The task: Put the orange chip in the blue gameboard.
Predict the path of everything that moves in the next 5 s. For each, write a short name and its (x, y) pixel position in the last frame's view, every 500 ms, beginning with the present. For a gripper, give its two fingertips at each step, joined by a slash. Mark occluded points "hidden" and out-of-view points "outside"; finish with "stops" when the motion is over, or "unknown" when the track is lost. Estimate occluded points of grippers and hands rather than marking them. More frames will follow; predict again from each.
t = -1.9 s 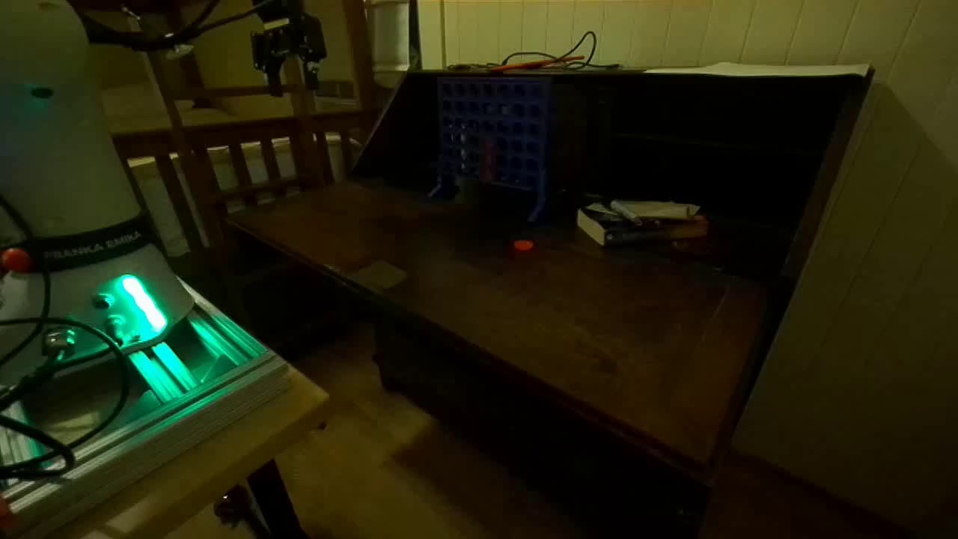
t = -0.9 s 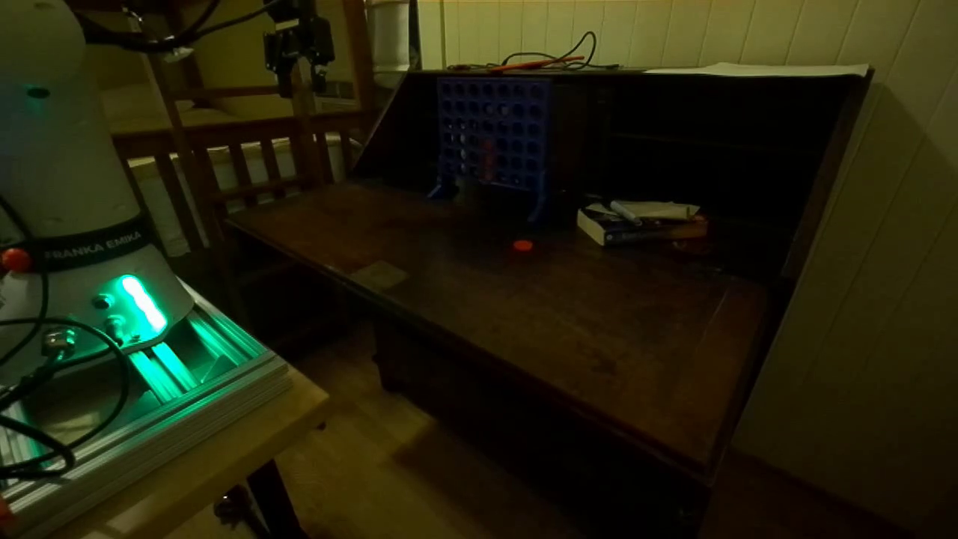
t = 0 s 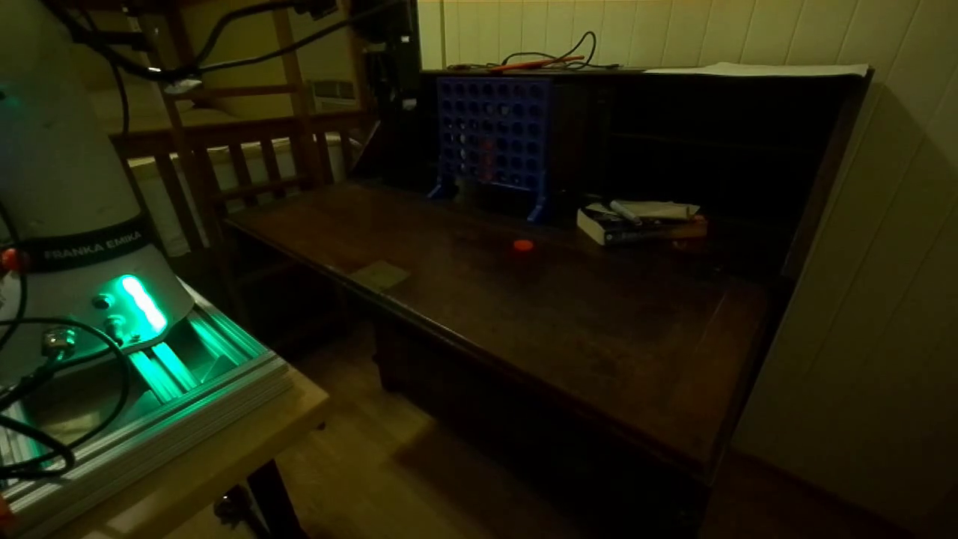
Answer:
gripper: (411, 126)/(390, 122) (423, 138)/(403, 132) (430, 138)/(411, 132) (467, 159)/(447, 149) (505, 189)/(482, 177) (526, 213)/(503, 197) (528, 218)/(505, 202) (529, 224)/(505, 210) (536, 233)/(510, 219) (542, 244)/(517, 229) (541, 251)/(525, 241)

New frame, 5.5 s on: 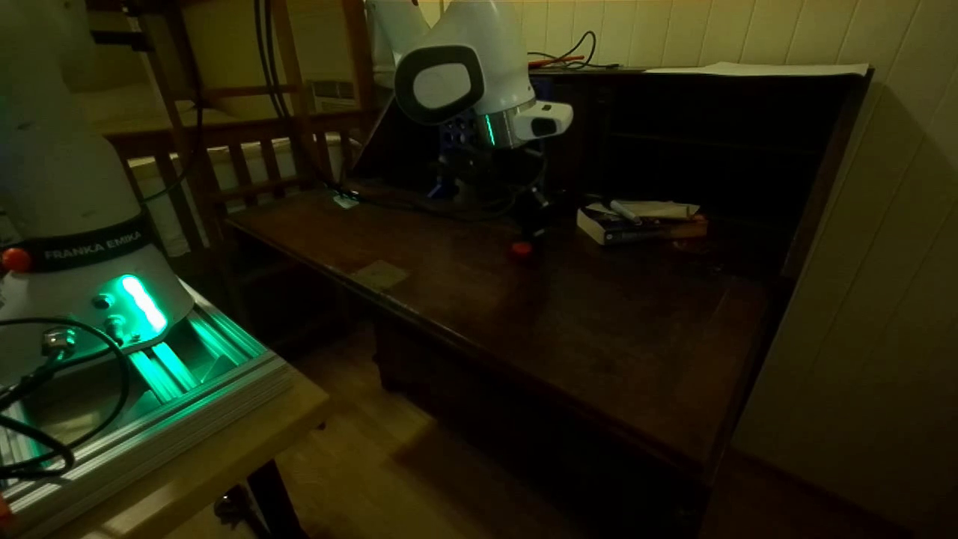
orange chip: (521, 247) (521, 247) (521, 247) (521, 247) (521, 248) (522, 250) (526, 229) (523, 164) (512, 112) (506, 98) (491, 82)
gripper: (538, 247)/(531, 243) (544, 249)/(527, 239) (546, 251)/(520, 236) (543, 256)/(520, 243) (540, 254)/(521, 244) (536, 251)/(526, 245) (539, 234)/(528, 229) (539, 163)/(528, 157) (527, 112)/(514, 107) (518, 92)/(505, 88) (503, 77)/(491, 74)

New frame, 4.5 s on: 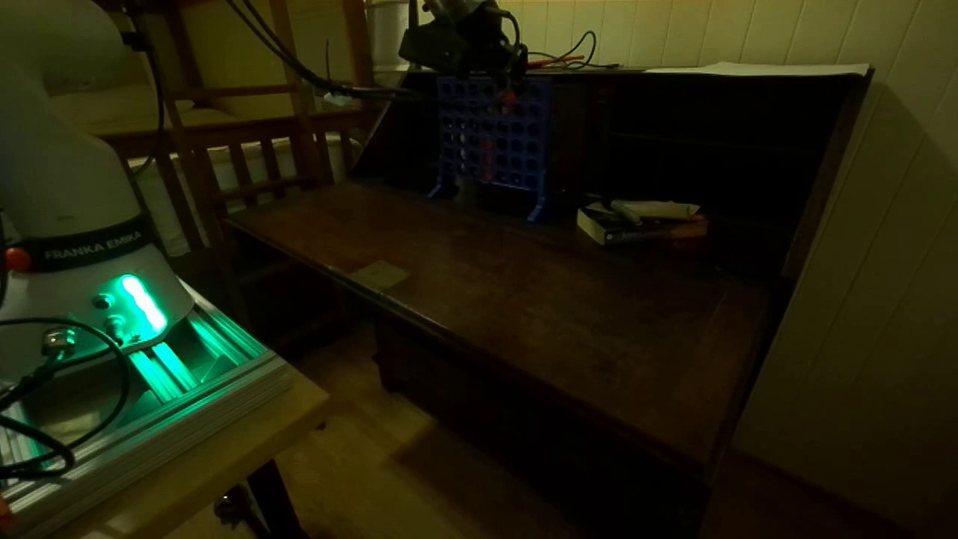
orange chip: (507, 99) (492, 83) (483, 76) (478, 71) (476, 68) (476, 67) (479, 65) (484, 66) (488, 69) stops
gripper: (519, 93)/(507, 89) (504, 79)/(491, 75) (493, 70)/(481, 67) (488, 65)/(475, 63) (486, 62)/(472, 60) (486, 62)/(473, 60) (487, 59)/(474, 58) (491, 60)/(478, 58) (495, 64)/(481, 63) stops

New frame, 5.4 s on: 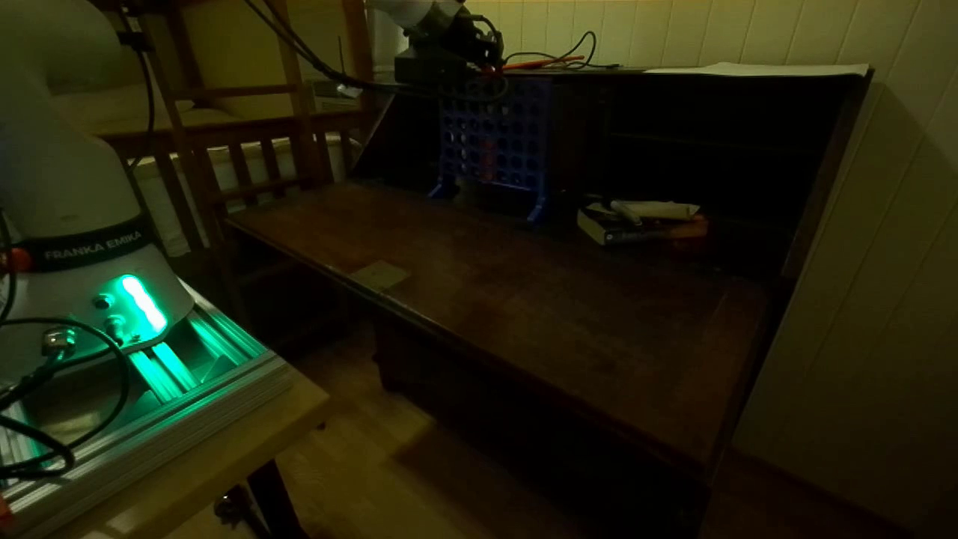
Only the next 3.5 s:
orange chip: (494, 73) (494, 75) (494, 77) (493, 94) (488, 130) stops
gripper: (499, 68)/(485, 67) (499, 68)/(486, 67) (500, 70)/(487, 70) (506, 73)/(479, 73) (510, 70)/(474, 66) (521, 58)/(484, 48) (521, 58)/(483, 44) (507, 80)/(468, 64)

